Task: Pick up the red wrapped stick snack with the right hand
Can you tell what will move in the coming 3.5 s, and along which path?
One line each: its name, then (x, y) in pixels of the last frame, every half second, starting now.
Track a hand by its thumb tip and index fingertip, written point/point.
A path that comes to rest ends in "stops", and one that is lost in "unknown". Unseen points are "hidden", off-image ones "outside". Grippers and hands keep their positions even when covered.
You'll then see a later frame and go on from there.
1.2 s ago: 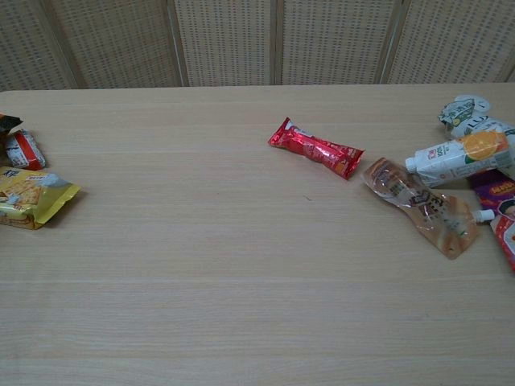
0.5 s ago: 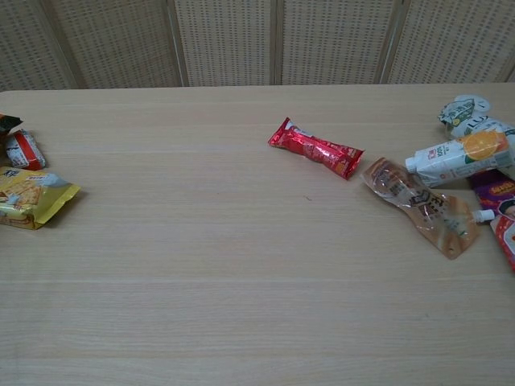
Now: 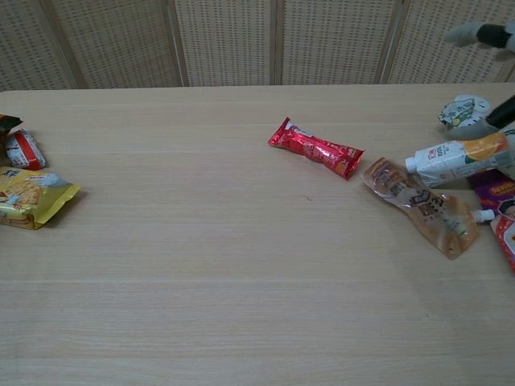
red wrapped stick snack: (315, 149) (315, 149) (315, 149) (315, 149) (316, 151) (316, 150) (314, 123) (296, 43)
right five-fingered robot hand: (450, 133)/(445, 38) (332, 141)/(336, 69) (310, 166)/(316, 105) (314, 166)/(325, 113) (305, 169)/(312, 134) (307, 158)/(320, 141) (304, 130)/(318, 114) (282, 50)/(302, 40)

